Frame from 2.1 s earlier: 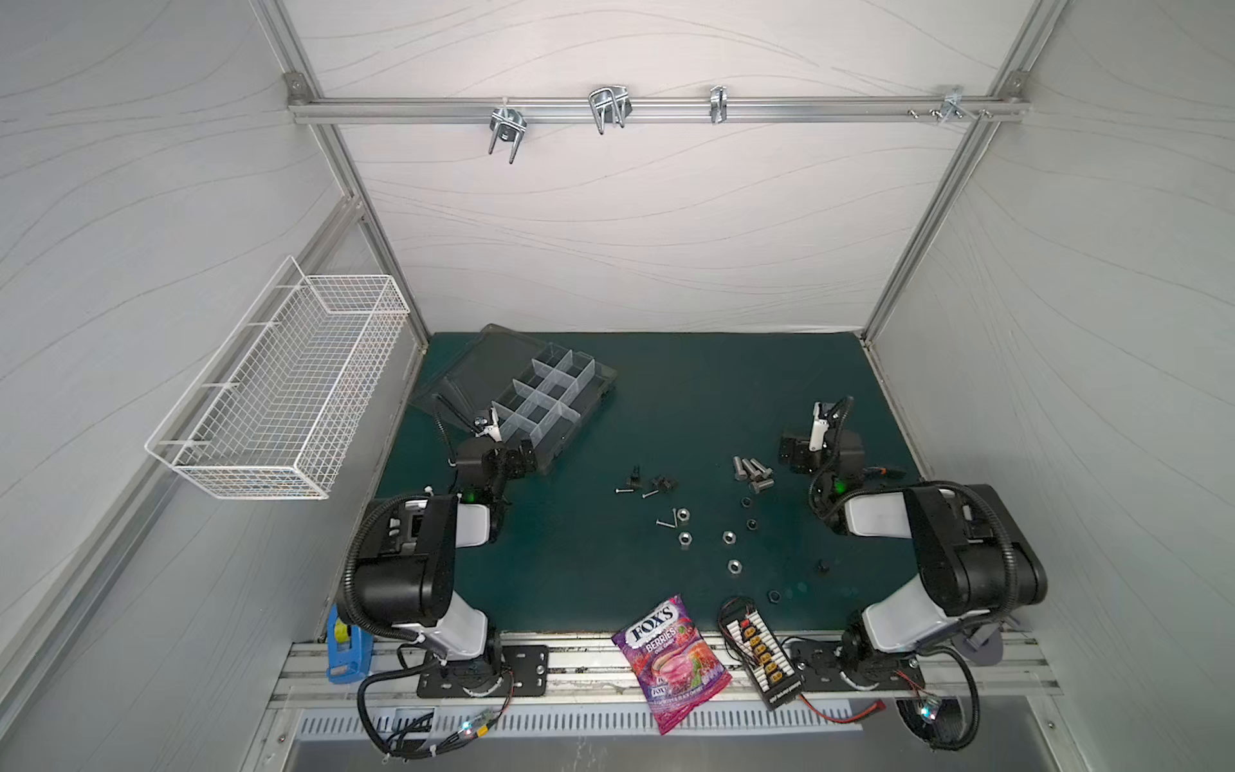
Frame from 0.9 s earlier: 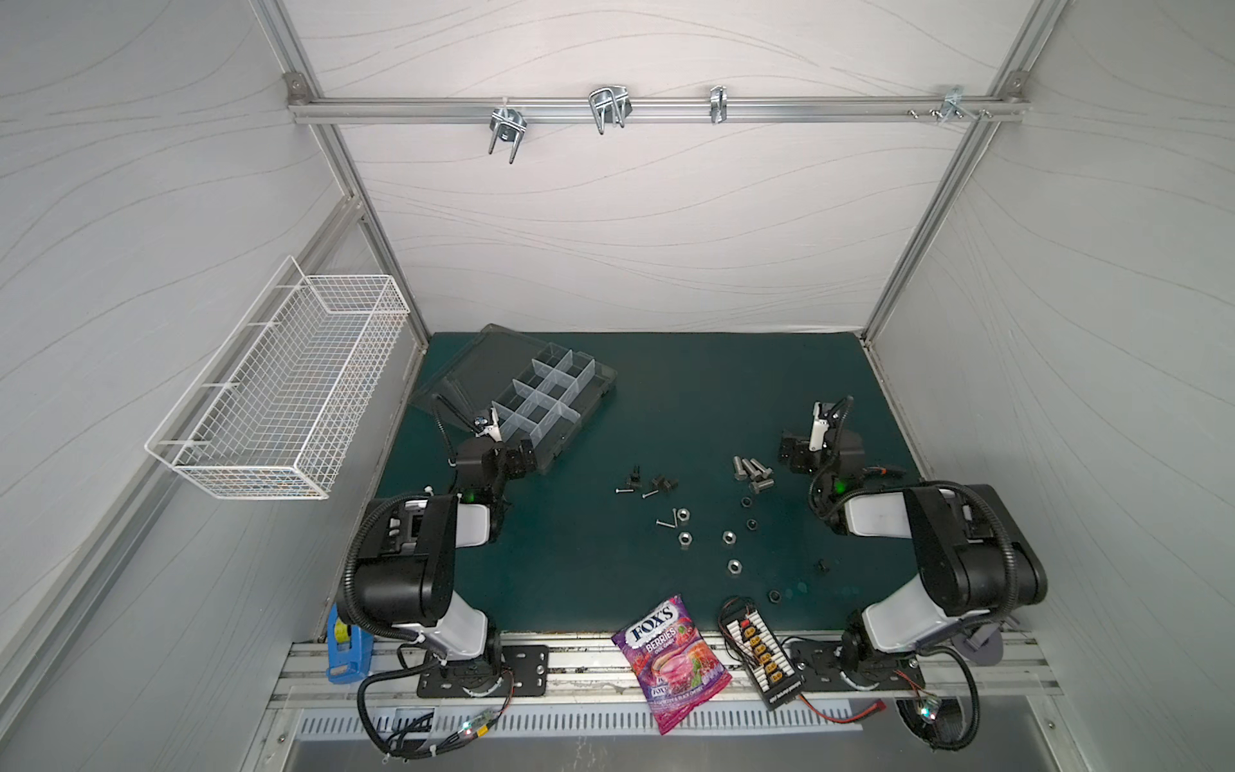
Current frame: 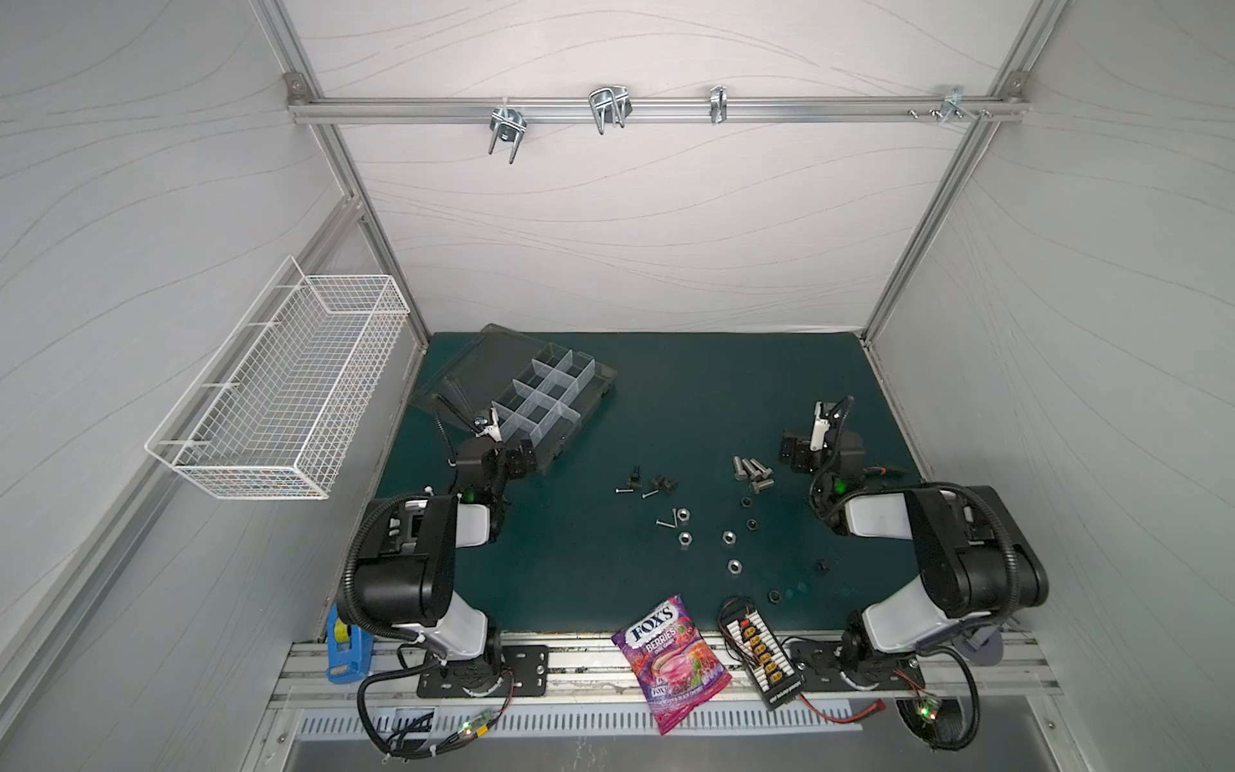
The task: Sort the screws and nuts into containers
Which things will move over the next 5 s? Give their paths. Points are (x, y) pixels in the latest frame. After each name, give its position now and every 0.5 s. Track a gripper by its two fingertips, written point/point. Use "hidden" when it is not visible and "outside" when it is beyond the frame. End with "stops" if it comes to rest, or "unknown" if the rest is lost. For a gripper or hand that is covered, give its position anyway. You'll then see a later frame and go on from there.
grey compartment box with open lid: (517, 394) (517, 394) (517, 394) (517, 394) (517, 394) (517, 394) (531, 394) (567, 394) (587, 397) (598, 401) (598, 401)
left gripper: (494, 455)/(525, 457) (490, 448)/(521, 452) (519, 407)/(550, 413) (563, 389)/(593, 394) (583, 385)/(611, 390) (594, 388)/(616, 392) (610, 396)/(623, 402) (644, 412)/(652, 418) (654, 422)/(661, 428) (660, 430)/(667, 436) (644, 443)/(658, 448)
right gripper: (787, 455)/(816, 454) (793, 442)/(822, 442) (810, 436)/(837, 440) (811, 454)/(836, 458) (805, 458)/(830, 462) (802, 457)/(827, 461) (801, 458)/(826, 462) (803, 468)/(828, 472) (797, 478)/(822, 480) (775, 486)/(797, 481) (766, 485)/(786, 478)

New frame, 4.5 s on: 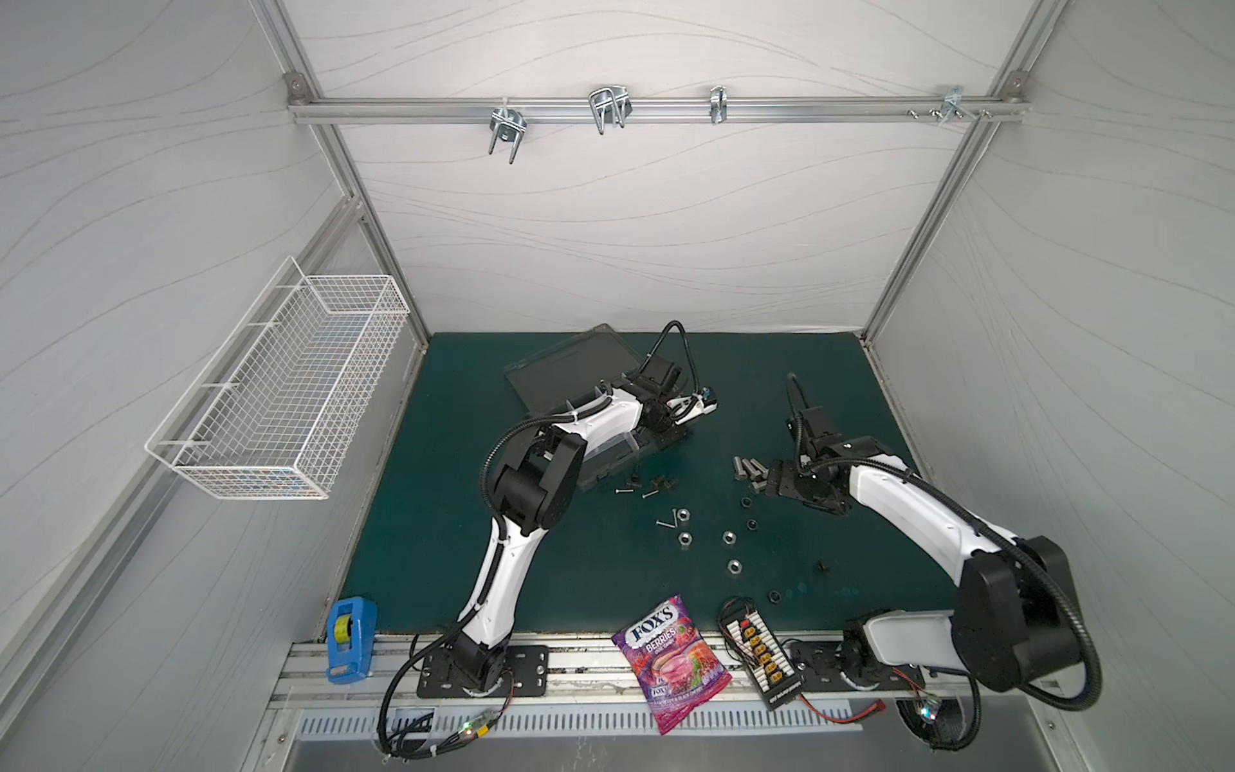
left gripper: (660, 430)/(668, 436) (643, 444)/(657, 449) (625, 457)/(646, 461) (629, 472)/(647, 475) (632, 475)/(648, 479) (634, 477)/(648, 481) (637, 478)/(647, 482) (640, 478)/(647, 482) (649, 471)/(656, 475) (626, 443)/(634, 446) (610, 452)/(618, 454)

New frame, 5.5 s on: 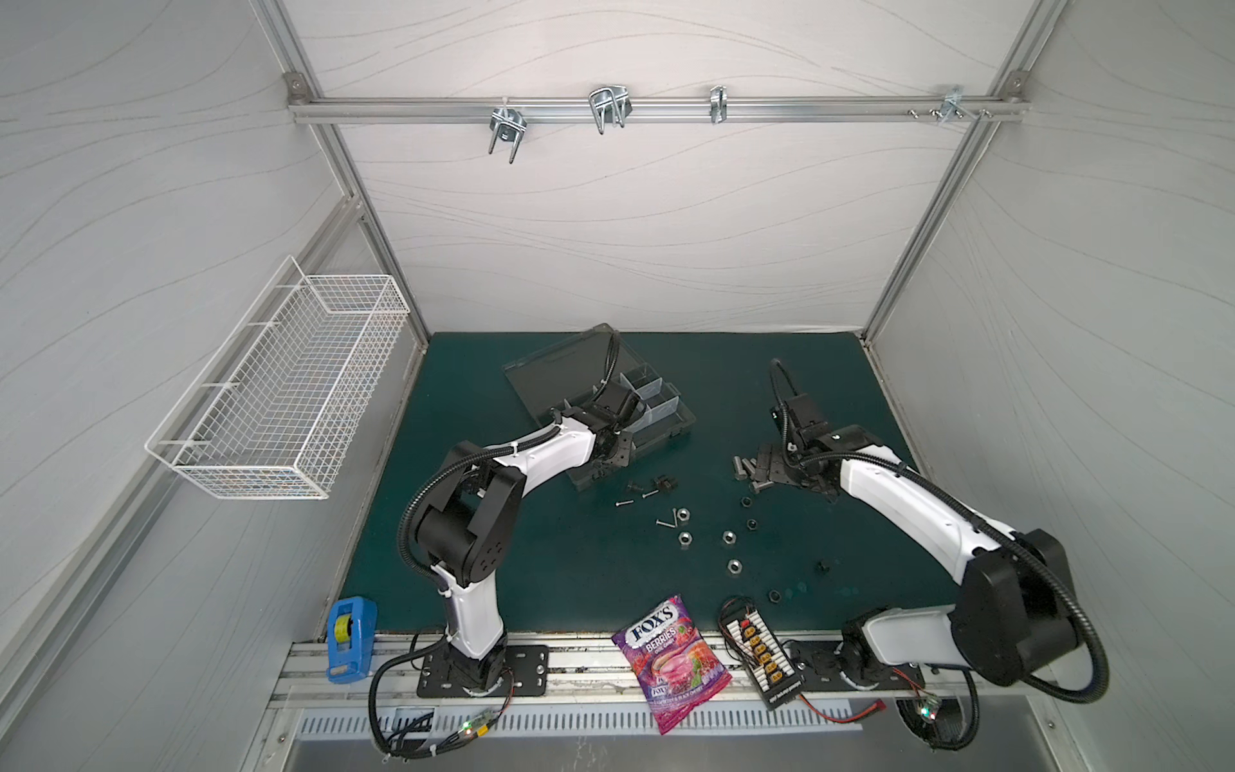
left gripper: (608, 455)/(619, 459) (612, 465)/(628, 469) (631, 501)/(647, 509) (632, 498)/(648, 506) (629, 490)/(645, 496) (629, 490)/(645, 496) (630, 491)/(644, 497) (632, 492)/(642, 497) (634, 488)/(642, 492) (631, 474)/(639, 478) (616, 452)/(624, 456)

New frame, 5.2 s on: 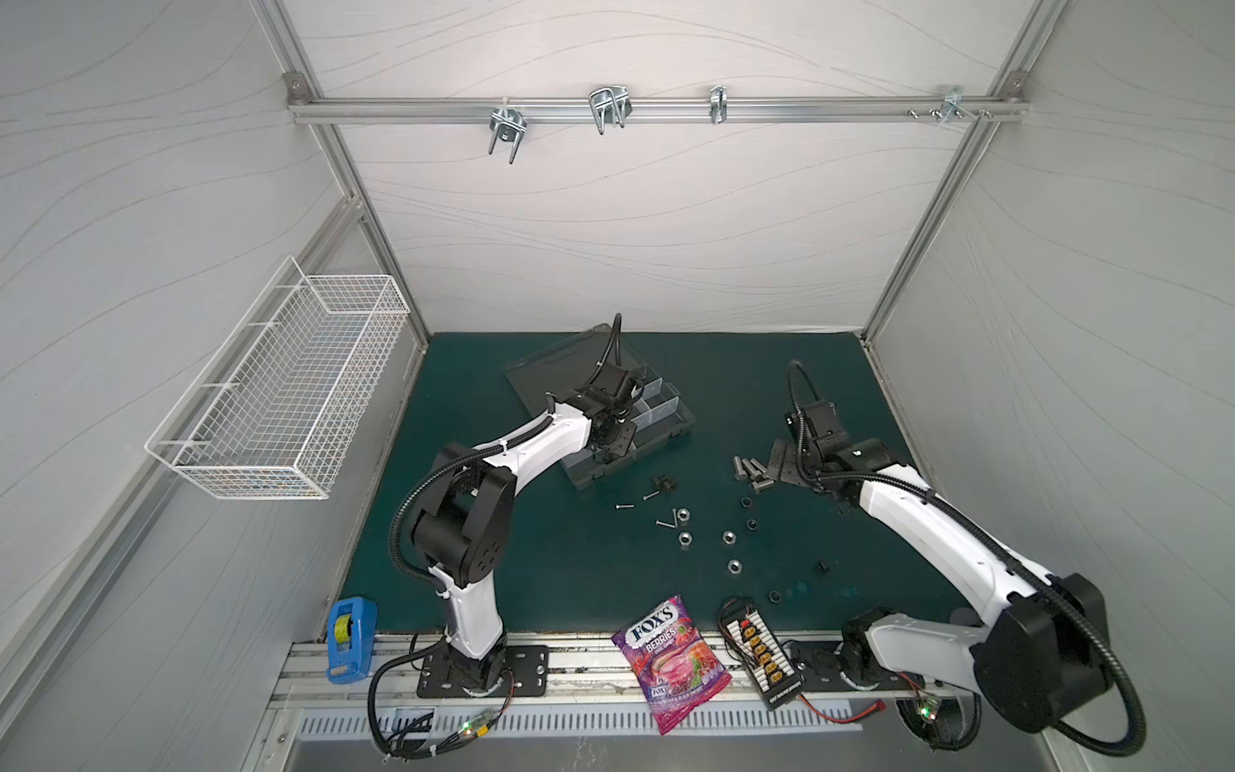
left gripper: (610, 444)/(617, 448) (610, 446)/(623, 452) (614, 438)/(627, 444) (637, 468)/(651, 476) (648, 483)/(661, 491) (650, 482)/(663, 490) (653, 481)/(662, 487) (654, 481)/(662, 485) (639, 472)/(647, 476) (621, 462)/(628, 466) (606, 454)/(614, 458)

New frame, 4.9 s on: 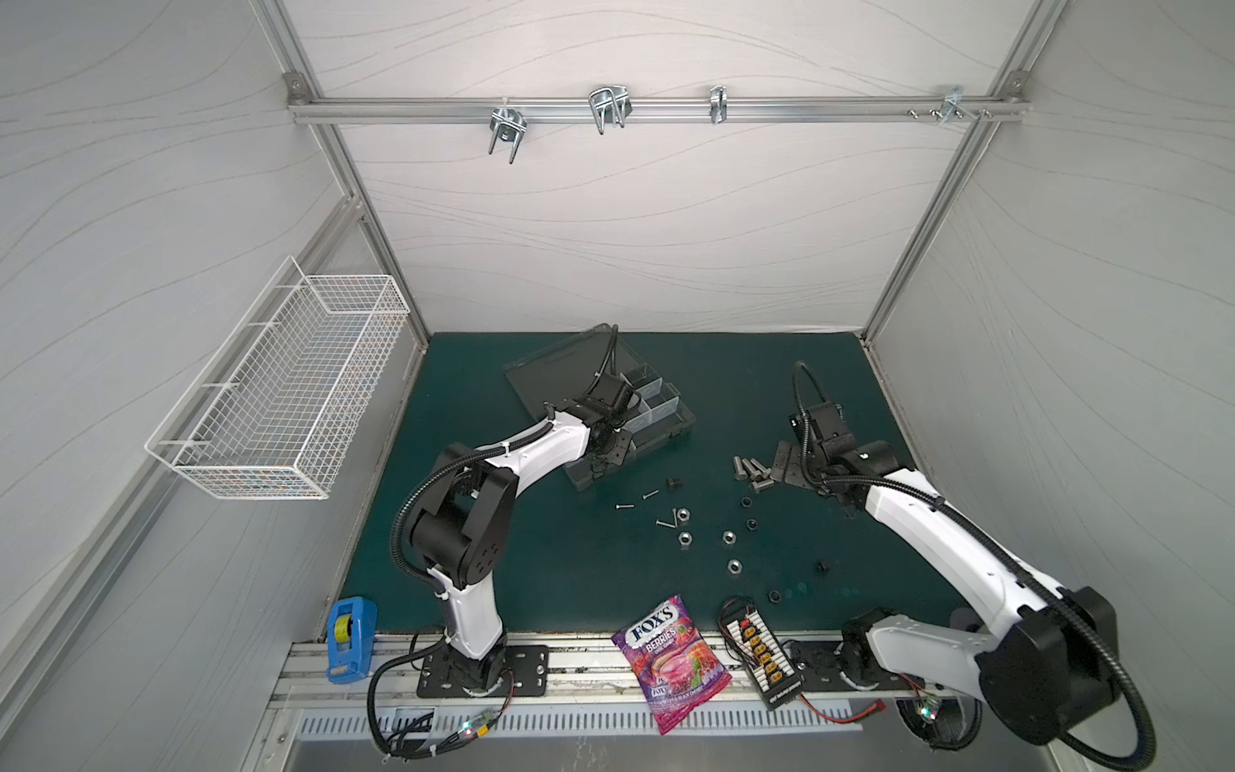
left gripper: (606, 454)/(614, 457) (604, 454)/(617, 459) (632, 466)/(646, 473) (658, 480)/(672, 488) (663, 483)/(675, 490) (666, 484)/(673, 488) (656, 474)/(663, 477) (624, 454)/(631, 458) (599, 452)/(608, 455) stops
right gripper: (778, 473)/(797, 467) (778, 473)/(797, 467) (778, 473)/(797, 467) (778, 473)/(797, 467) (778, 473)/(797, 467) (778, 473)/(797, 467) (778, 473)/(797, 467) (778, 473)/(797, 467) (776, 477)/(795, 470) (771, 486)/(791, 478) (753, 495)/(769, 485)

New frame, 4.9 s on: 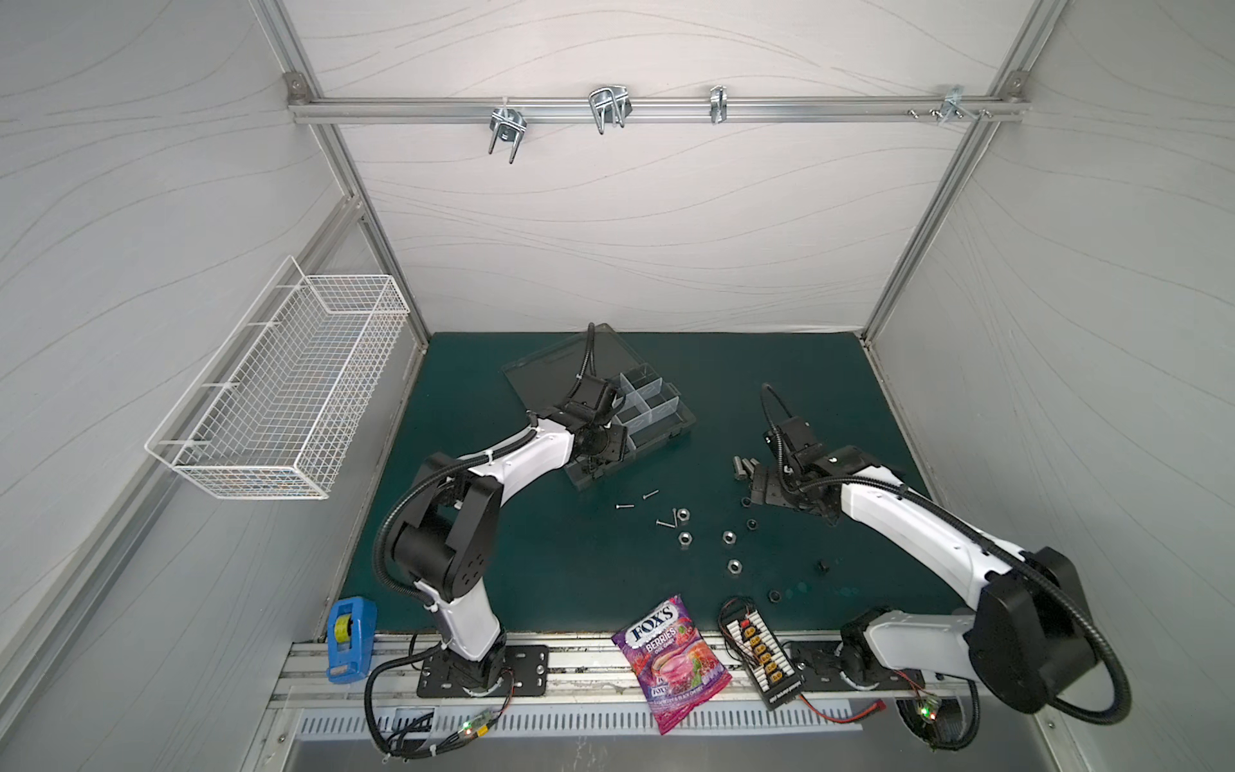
left gripper: (602, 452)/(617, 455) (593, 454)/(608, 461) (576, 459)/(592, 469) stops
right gripper: (756, 496)/(774, 486) (742, 493)/(757, 481) (738, 489)/(749, 476) (743, 486)/(753, 473) (751, 491)/(760, 478) (758, 494)/(766, 482) (759, 491)/(766, 482) (760, 488)/(766, 481) (741, 469)/(747, 461) (691, 428)/(697, 421) (673, 419)/(679, 411)

